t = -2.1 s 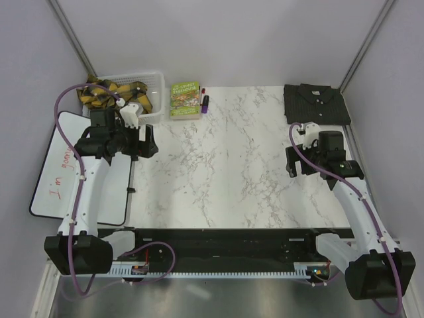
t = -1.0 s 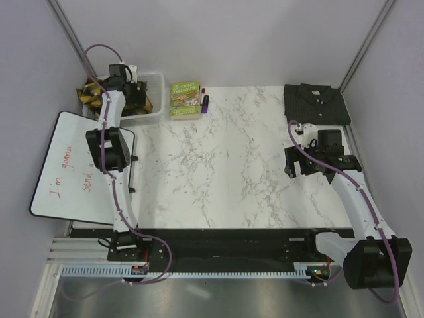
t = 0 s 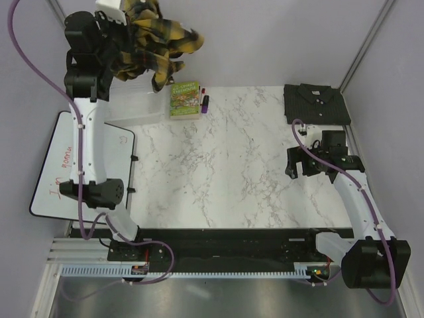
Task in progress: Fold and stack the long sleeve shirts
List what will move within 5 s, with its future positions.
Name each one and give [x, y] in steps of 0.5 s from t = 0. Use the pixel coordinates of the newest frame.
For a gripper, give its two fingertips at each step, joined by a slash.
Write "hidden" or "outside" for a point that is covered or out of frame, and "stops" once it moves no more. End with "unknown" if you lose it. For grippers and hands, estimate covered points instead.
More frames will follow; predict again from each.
yellow plaid shirt: [149, 42] [197, 117] [237, 178] [237, 178] [237, 178] [237, 178] [236, 179] [231, 183] [228, 190] [238, 191] [244, 189]
robot's left gripper: [137, 25]/[137, 25] [181, 82]/[200, 93] [167, 138]/[181, 148] [169, 160]/[179, 170] [181, 182]/[182, 199] [181, 196]/[180, 206] [165, 168]/[169, 175] [162, 175]/[171, 176] [180, 130]/[180, 130] [270, 183]/[270, 185] [198, 151]/[207, 164]
robot's right gripper: [286, 171]/[305, 166] [289, 166]/[309, 160] [314, 165]/[334, 157] [280, 182]/[290, 170] [280, 186]/[287, 179] [287, 150]/[295, 144] [267, 183]/[271, 179] [248, 206]/[249, 202] [244, 177]/[247, 172] [276, 141]/[285, 141] [277, 160]/[284, 151]

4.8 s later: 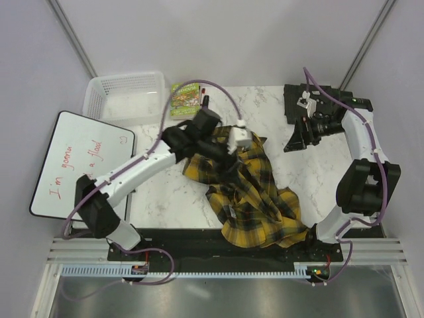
yellow plaid shirt: [244, 189] [244, 189] [244, 189] [244, 186] [248, 174] [253, 164] [259, 158] [260, 158] [259, 155] [254, 146] [248, 136]
robot's left gripper: [240, 166]/[242, 183] [188, 159]/[197, 172] [194, 158]/[194, 158] [199, 124]/[199, 125] [188, 152]/[200, 159] [208, 182]/[218, 192] [222, 188]/[228, 195] [229, 191]/[233, 196] [234, 195]/[236, 197] [226, 179]/[226, 179] [179, 121]/[179, 121]
robot's right gripper: [284, 150]/[292, 146] [259, 200]/[261, 186] [255, 221]/[256, 205] [248, 182]/[248, 182] [272, 101]/[272, 101] [291, 61]/[291, 61] [302, 52]/[302, 52] [302, 52]/[302, 52] [304, 49]/[304, 49] [309, 44]/[309, 44] [333, 33]/[333, 33]

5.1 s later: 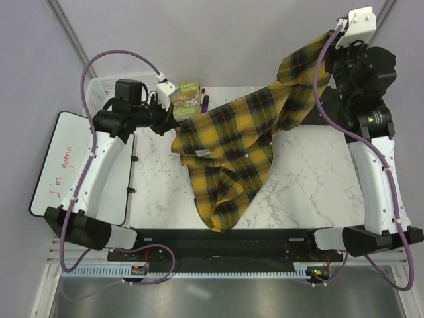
yellow plaid shirt: [247, 134] [247, 150] [247, 166] [247, 166] [247, 166] [248, 165] [249, 163] [256, 145] [250, 135] [246, 98] [253, 83]
robot's left gripper: [179, 125]/[179, 125] [175, 199]/[175, 199] [177, 190]/[182, 203] [182, 188]/[186, 202] [181, 180]/[184, 197] [180, 183]/[181, 201] [182, 199]/[182, 201] [155, 143]/[155, 143] [141, 113]/[141, 113] [142, 15]/[142, 15] [141, 113]/[141, 113]
robot's right gripper: [336, 37]/[336, 37] [316, 121]/[316, 121] [307, 122]/[307, 122] [307, 119]/[307, 119] [308, 115]/[308, 115] [308, 114]/[308, 114] [309, 110]/[309, 110] [360, 76]/[360, 76] [377, 58]/[377, 58] outside [385, 82]/[385, 82]

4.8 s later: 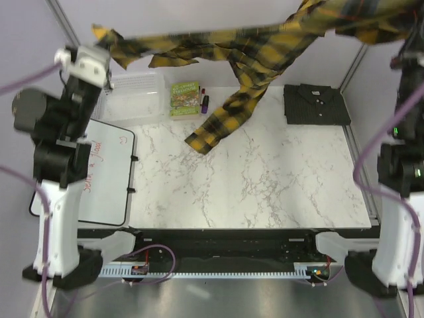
yellow plaid shirt: [262, 55] [242, 119] [231, 158] [231, 158] [231, 158] [235, 160] [235, 160] [235, 164] [235, 170] stops
robot's left gripper: [113, 33]/[113, 33] [165, 192]/[167, 199] [165, 184]/[169, 201] [168, 172]/[174, 183] [167, 174]/[171, 181] [171, 175]/[176, 183] [169, 174]/[174, 181] [162, 187]/[164, 190] [162, 177]/[166, 184] [166, 164]/[170, 171] [166, 168]/[169, 173]
robot's right gripper: outside [310, 167]/[320, 152] [301, 163]/[310, 145] [288, 161]/[298, 153] [307, 180]/[307, 180] [298, 172]/[300, 154] [292, 157]/[294, 154] [301, 191]/[302, 188] [306, 158]/[312, 150] [311, 134]/[319, 131] [317, 153]/[317, 153]

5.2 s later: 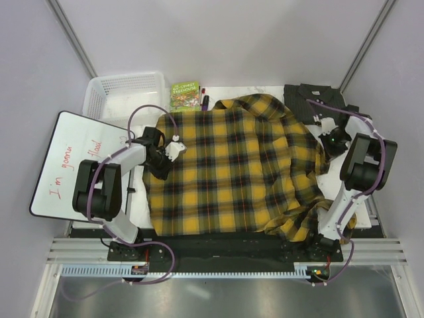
yellow plaid shirt: [236, 172] [242, 179] stops
robot's left gripper: [165, 178]/[166, 179] [162, 206]/[163, 207] [164, 144]/[175, 156] [160, 135]/[172, 143] [162, 132]/[174, 140] [165, 128]/[176, 134] [167, 126]/[177, 132] [169, 126]/[179, 132] [172, 126]/[180, 132] [173, 127]/[179, 131] [178, 131]/[178, 131]
robot's right gripper: [327, 161]/[327, 161] [344, 169]/[347, 168] [324, 122]/[334, 117] [279, 115]/[287, 111] [274, 108]/[282, 105] [274, 110]/[280, 107] [271, 111]/[279, 108] [269, 108]/[276, 105] [267, 109]/[274, 106] [268, 110]/[268, 110] [275, 102]/[275, 102]

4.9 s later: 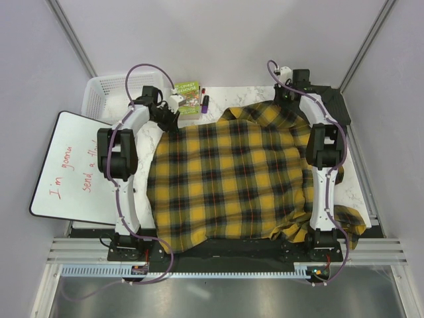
robot's left gripper: [177, 130]/[178, 131] [175, 123]/[175, 123] [173, 121]/[173, 121] [175, 124]/[175, 124] [175, 126]/[175, 126] [175, 127]/[175, 127] [175, 127]/[175, 127] [176, 126]/[176, 126] [174, 124]/[174, 124] [170, 134]/[170, 134] [172, 151]/[172, 151]
robot's right gripper: [274, 103]/[274, 103] [283, 92]/[283, 92] [295, 90]/[295, 90] [286, 93]/[286, 93] [282, 101]/[294, 96] [296, 112]/[308, 109] [296, 114]/[302, 112] [300, 113]/[300, 113] [306, 109]/[306, 109] [309, 125]/[309, 125] [311, 141]/[311, 141]

